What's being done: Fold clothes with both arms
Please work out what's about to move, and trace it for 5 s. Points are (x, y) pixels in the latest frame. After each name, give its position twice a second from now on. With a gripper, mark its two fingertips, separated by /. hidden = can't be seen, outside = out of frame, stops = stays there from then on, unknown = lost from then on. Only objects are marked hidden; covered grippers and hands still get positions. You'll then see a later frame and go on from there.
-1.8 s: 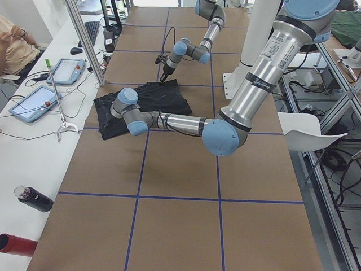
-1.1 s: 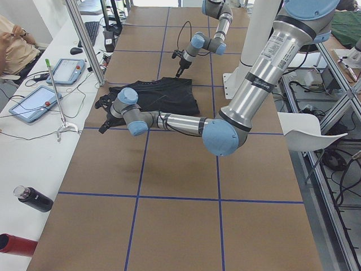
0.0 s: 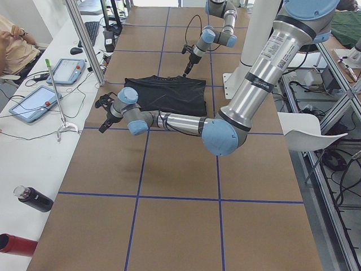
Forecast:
robot's right gripper: (184, 76)/(185, 73) (168, 76)/(171, 68) (153, 80)/(156, 71) (150, 84)/(152, 73) (152, 87)/(154, 76) (155, 88)/(156, 77) (155, 84)/(155, 73) (154, 78)/(154, 66) (153, 74)/(153, 63) (158, 77)/(159, 66) (175, 86)/(177, 75)

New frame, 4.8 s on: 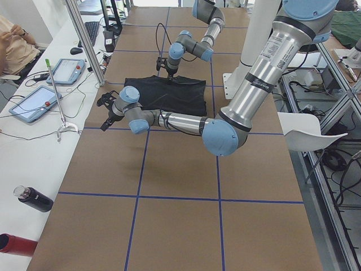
robot's left gripper: (104, 129)/(114, 119) (104, 129)/(114, 119) (104, 129)/(114, 119) (104, 129)/(114, 119) (106, 126)/(115, 115) (131, 118)/(137, 105) (166, 112)/(170, 98) (190, 115)/(192, 101) (198, 116)/(199, 106) (200, 117)/(200, 109) (202, 116)/(203, 109)
robot's right gripper: (169, 84)/(171, 73) (179, 86)/(181, 74) (182, 83)/(183, 71) (183, 77)/(183, 66) (183, 70)/(182, 59) (181, 65)/(181, 57) stops

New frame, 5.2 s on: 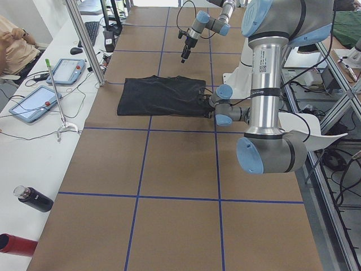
robot's right gripper: (182, 63)/(182, 58) (183, 63)/(182, 58) (185, 68)/(186, 63) (185, 77)/(188, 73) (185, 79)/(188, 76) (188, 81)/(191, 78) (189, 82)/(192, 79) (190, 82)/(192, 80) (191, 82)/(193, 80) (191, 82)/(193, 81) (192, 79)/(192, 79)

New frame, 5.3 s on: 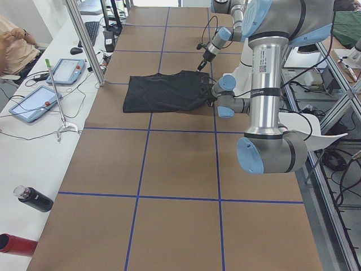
black shirt: (167, 93) (173, 88) (178, 84) (172, 85) (167, 86) (164, 87) (162, 88) stops
robot's left gripper: (207, 100)/(207, 99) (214, 81)/(214, 80) (209, 72)/(209, 71) (187, 75)/(187, 75) (169, 80)/(169, 79) (154, 87)/(154, 87) (145, 94)/(145, 94) (143, 100)/(144, 97) (138, 100)/(142, 91) (132, 105)/(139, 95) (132, 105)/(139, 95)
robot's right gripper: (196, 73)/(197, 73) (207, 63)/(207, 62) (203, 58)/(203, 58) (188, 59)/(188, 59) (173, 60)/(173, 60) (162, 64)/(162, 63) (157, 66)/(157, 66) (155, 68)/(155, 68) (147, 65)/(151, 61) (154, 73)/(159, 67) (163, 83)/(166, 77)

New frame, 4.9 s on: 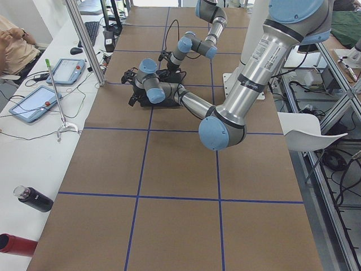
robot's left gripper: (132, 105)/(139, 95) (132, 105)/(139, 95) (132, 104)/(140, 94) (133, 103)/(140, 93) (135, 106)/(143, 96) (131, 124)/(141, 114) (131, 165)/(143, 152) (152, 194)/(158, 175) (165, 202)/(169, 182) (161, 198)/(166, 178) (158, 199)/(165, 179)
robot's right gripper: (163, 82)/(166, 76) (161, 81)/(161, 80) (145, 73)/(145, 73) (138, 68)/(139, 68) (143, 62)/(145, 57) (156, 42)/(158, 35) (168, 24)/(168, 17) (182, 11)/(181, 6) (191, 6)/(191, 2) (192, 2)/outside (193, 1)/outside

